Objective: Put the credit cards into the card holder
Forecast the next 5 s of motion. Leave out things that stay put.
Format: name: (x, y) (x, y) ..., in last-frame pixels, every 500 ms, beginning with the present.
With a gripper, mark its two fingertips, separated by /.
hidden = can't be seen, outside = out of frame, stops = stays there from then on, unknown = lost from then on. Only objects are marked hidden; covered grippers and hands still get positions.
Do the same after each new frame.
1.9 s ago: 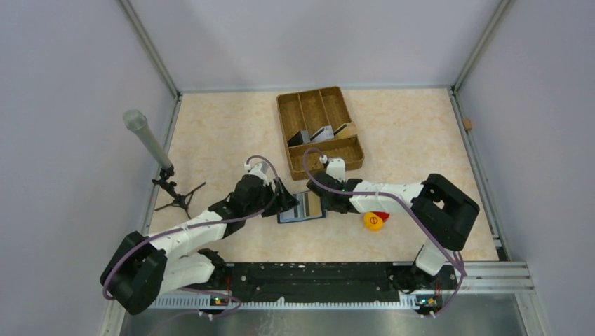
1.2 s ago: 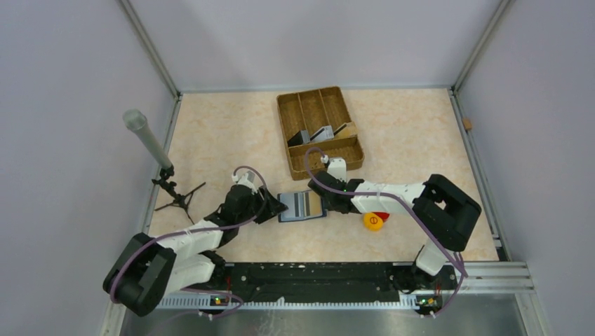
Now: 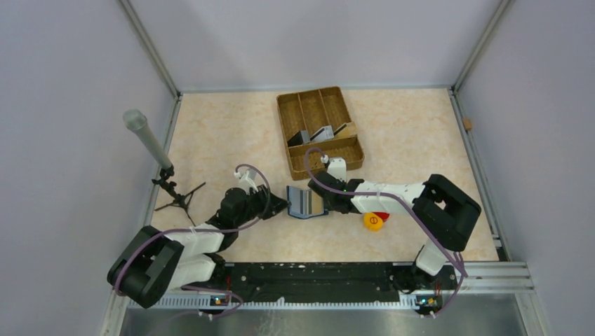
robot's left gripper: (288, 203)/(290, 202) (293, 202)/(294, 201) (294, 199)/(294, 199) (291, 203)/(291, 203) (292, 201)/(292, 201) (290, 205)/(293, 204) (286, 206)/(295, 203) (291, 204)/(298, 200) (297, 201)/(300, 199) (300, 204)/(303, 201) (301, 201)/(306, 197)
robot's right gripper: (332, 201)/(332, 201) (332, 201)/(332, 201) (333, 203)/(343, 202) (331, 199)/(348, 197) (306, 205)/(324, 201) (311, 205)/(326, 204) (318, 202)/(330, 203) stops

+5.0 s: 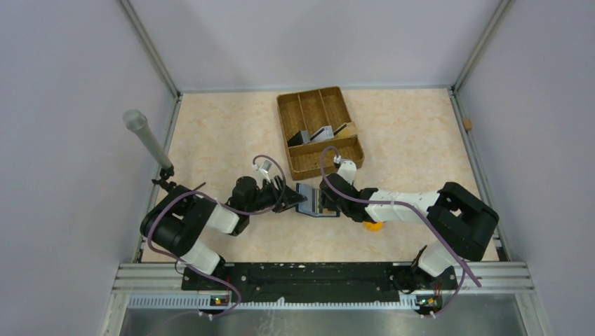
blue card holder: (318, 201) (319, 200) (319, 200) (312, 203) (306, 205) stops
robot's left gripper: (302, 201)/(307, 197) (304, 200)/(306, 199) (306, 200)/(306, 200) (295, 199)/(295, 199) (288, 209)/(288, 209) (284, 208)/(284, 208) (290, 204)/(290, 204) (295, 204)/(295, 204) stops
robot's right gripper: (320, 199)/(333, 201) (320, 199)/(333, 201) (320, 199)/(333, 201) (325, 206)/(342, 207) (327, 205)/(336, 205) (326, 209)/(333, 209) (323, 207)/(323, 207) stops

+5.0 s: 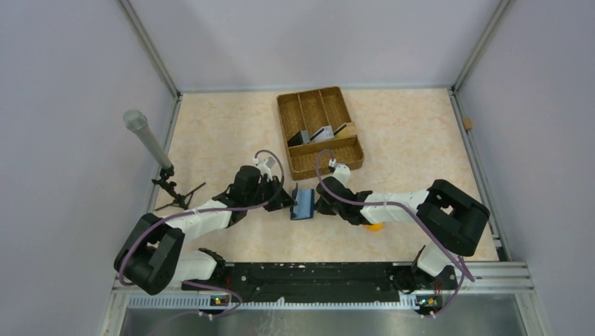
robot's left gripper: (295, 203)/(296, 202) (273, 207)/(275, 206) (255, 210)/(269, 207) (267, 200)/(286, 197) (265, 185)/(288, 184) (242, 167)/(267, 167) stops
robot's right gripper: (319, 205)/(319, 205) (321, 207)/(322, 207) (327, 210)/(327, 210) (329, 214)/(342, 213) (328, 182)/(351, 180) (351, 142)/(374, 141) (344, 131)/(364, 127) (345, 132)/(364, 128) (348, 130)/(367, 127) (351, 128)/(364, 126) (355, 126)/(360, 125)

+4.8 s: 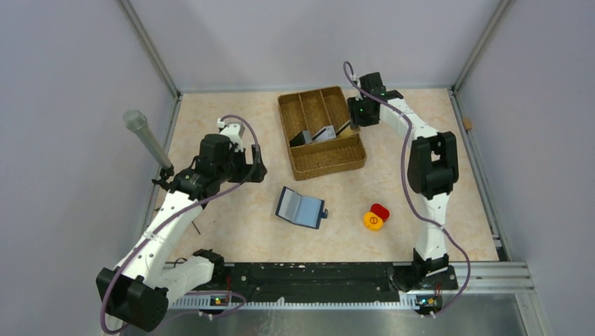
gold credit card with black stripe: (347, 130) (349, 128) (352, 122) (318, 145) (308, 172) (300, 194) (299, 186) (299, 187) (311, 196) (319, 206) (315, 208)
robot's left gripper: (239, 169)/(265, 170) (239, 169)/(265, 170) (242, 169)/(267, 171) (266, 172)/(284, 180) (290, 188)/(297, 200) (297, 197)/(297, 197) (296, 191)/(296, 191) (297, 192)/(297, 192) (277, 191)/(295, 193) (276, 201)/(299, 203) (287, 187)/(308, 190)
robot's right gripper: (353, 128)/(363, 126) (357, 124)/(358, 123) (356, 116)/(356, 116) (324, 138)/(324, 138) (307, 185)/(307, 185) (303, 186)/(307, 180) (305, 195)/(310, 190) (295, 189)/(296, 189) (308, 196)/(308, 196) (317, 207)/(317, 207) (312, 207)/(312, 207)

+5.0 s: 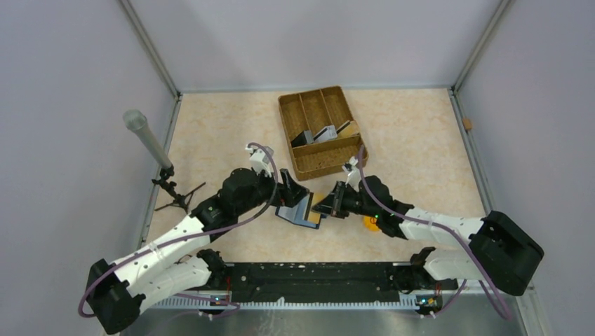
gold credit card with black stripe: (314, 208) (313, 202) (305, 203) (297, 203) (292, 204) (298, 207) (311, 209) (308, 209) (297, 212) stops
robot's left gripper: (288, 187)/(308, 190) (300, 196)/(310, 198) (308, 200)/(309, 200) (300, 197)/(300, 197) (290, 200)/(290, 200) (295, 205)/(295, 205) (308, 206)/(308, 206) (306, 204)/(306, 204) (296, 208)/(296, 208) stops
robot's right gripper: (312, 207)/(312, 207) (310, 202)/(310, 202) (310, 205)/(310, 205) (320, 201)/(331, 201) (324, 212)/(337, 214) (325, 210)/(329, 210) (335, 206)/(336, 206) stops

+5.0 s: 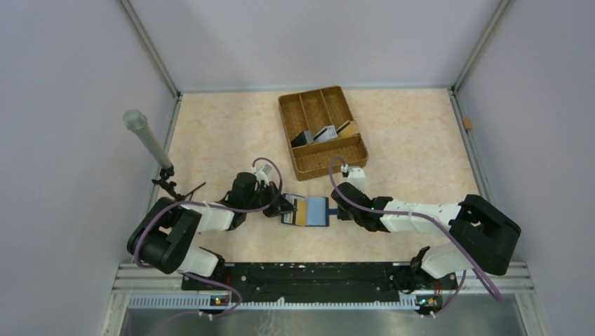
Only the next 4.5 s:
gold credit card with black stripe: (297, 213) (301, 212) (303, 212) (304, 210) (309, 210) (312, 212) (314, 212) stops
robot's left gripper: (296, 208)/(296, 208) (299, 208)/(299, 208) (299, 207)/(299, 207) (300, 204)/(300, 204) (304, 206)/(304, 206) (307, 208)/(311, 207) (300, 210)/(311, 208) (309, 213)/(319, 212) (309, 212)/(323, 211) (306, 211)/(323, 209)

